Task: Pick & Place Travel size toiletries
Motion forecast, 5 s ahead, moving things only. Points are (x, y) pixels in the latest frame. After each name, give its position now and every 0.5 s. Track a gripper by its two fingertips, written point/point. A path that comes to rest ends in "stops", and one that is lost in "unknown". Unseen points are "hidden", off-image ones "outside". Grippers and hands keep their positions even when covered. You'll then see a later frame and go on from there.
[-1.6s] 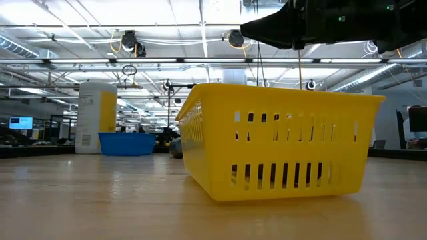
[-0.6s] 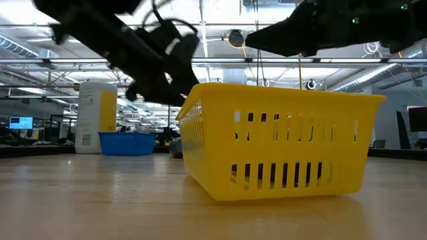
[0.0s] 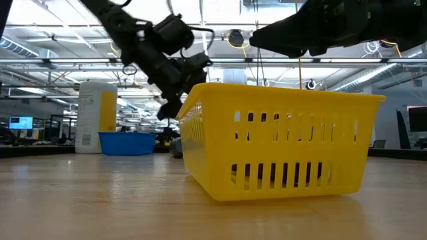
dark grey toiletry bottle: (179, 148) (179, 148) (179, 148) (179, 148) (178, 148) (178, 148) (177, 148) (177, 147) (180, 146) (182, 144) (188, 89)
robot's left gripper: (202, 126)/(215, 112) (196, 101)/(209, 98) (176, 116)/(196, 114) (180, 145)/(203, 149) (174, 137)/(196, 143) (164, 145)/(190, 149) (162, 152)/(189, 154) (163, 149)/(191, 148) (166, 155)/(186, 155) (168, 145)/(186, 146) (183, 87)/(200, 88)

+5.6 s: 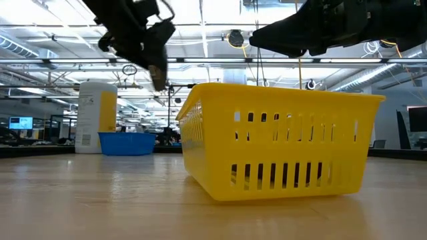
dark grey toiletry bottle: (157, 73) (137, 96) (127, 122) hidden hidden hidden hidden hidden hidden hidden hidden
robot's left gripper: (153, 69)/(166, 70) (121, 94)/(134, 99) (126, 117)/(138, 121) (125, 129)/(137, 131) (121, 135)/(133, 138) (114, 140)/(132, 144) (121, 129)/(138, 133) (154, 93)/(165, 86) (164, 86)/(169, 73) (163, 98)/(173, 90) (161, 106)/(171, 101)
robot's right gripper: (255, 39)/(252, 43) (255, 39)/(252, 43) (255, 39)/(252, 43) (255, 39)/(252, 43) (255, 39)/(252, 43) (255, 39)/(252, 43) (255, 39)/(252, 43) (255, 60)/(255, 63) (256, 50)/(251, 54) (255, 73)/(263, 70) (242, 94)/(248, 95)

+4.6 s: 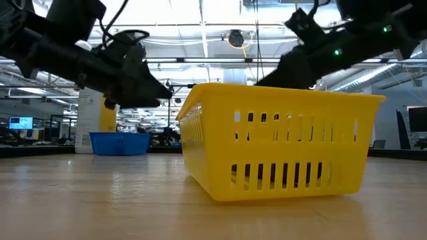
dark blue toiletry tube: hidden hidden hidden hidden hidden hidden hidden (261, 75) (244, 58) (253, 88) (262, 103)
robot's left gripper: (163, 103)/(173, 95) (161, 106)/(170, 101) (160, 109)/(169, 104) (160, 110)/(169, 105) (160, 110)/(169, 105) (160, 111)/(169, 105) (162, 109)/(170, 102) (163, 107)/(172, 99) (163, 106)/(173, 98) (165, 104)/(174, 95) (168, 95)/(177, 86)
robot's right gripper: (257, 85)/(263, 80) (243, 100)/(251, 100) (277, 121)/(288, 118) (300, 135)/(314, 132) (296, 145)/(310, 141) (309, 142)/(315, 140) (277, 93)/(279, 98) (277, 85)/(268, 94) (240, 51)/(249, 69) (250, 77)/(264, 90) (245, 109)/(261, 122)

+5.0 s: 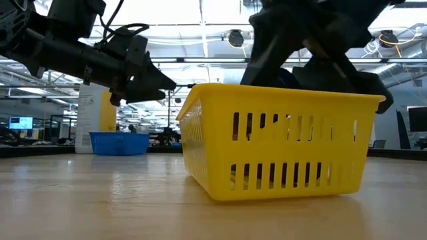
yellow plastic basket: (276, 141) (276, 141) (289, 124) (274, 141) stops
robot's left gripper: (168, 95)/(177, 86) (168, 95)/(177, 86) (168, 95)/(177, 86) (168, 95)/(177, 85) (174, 87)/(179, 78) (218, 80)/(230, 80) (217, 124)/(225, 126) (206, 138)/(220, 141) (209, 146)/(218, 148) (213, 146)/(216, 147) (222, 132)/(224, 133)
robot's right gripper: (245, 109)/(261, 122) (234, 109)/(254, 128) (223, 106)/(255, 138) (254, 33)/(268, 60) (286, 108)/(291, 110) (289, 91)/(292, 93) (292, 101)/(294, 103) (294, 108)/(296, 110) stops

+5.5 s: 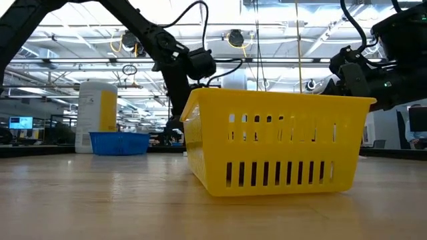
robot's left gripper: (195, 137)/(193, 141) (204, 142)/(201, 150) (201, 150)/(201, 153) (199, 144)/(199, 144) (206, 130)/(206, 130) (215, 127)/(215, 127) (220, 125)/(220, 125) (232, 104)/(231, 106) (202, 83)/(200, 86) (215, 88)/(217, 88) (217, 83)/(218, 81)
robot's right gripper: (295, 109)/(296, 113) (295, 110)/(296, 113) (294, 109)/(296, 112) (294, 108)/(296, 111) (292, 115)/(292, 117) (258, 130)/(259, 115) (247, 131)/(246, 120) (247, 125)/(247, 124) (267, 66)/(267, 65) outside outside

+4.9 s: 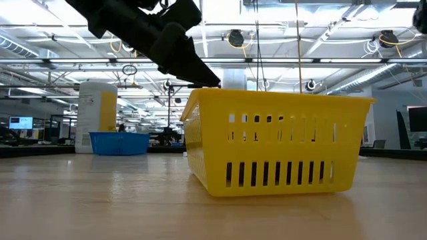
robot's left gripper: (217, 84)/(219, 82) (218, 78)/(218, 75) (217, 78)/(217, 74) (217, 78)/(217, 74) (218, 78)/(217, 74) (220, 71)/(224, 67) (210, 81)/(219, 82) (205, 136)/(217, 140) (204, 154)/(214, 158) (208, 158)/(209, 159) (171, 115)/(172, 114)
robot's right gripper: outside outside outside outside outside (382, 9)/(370, 28) (281, 51)/(279, 57) (252, 95)/(257, 98) (249, 92)/(253, 96) stops

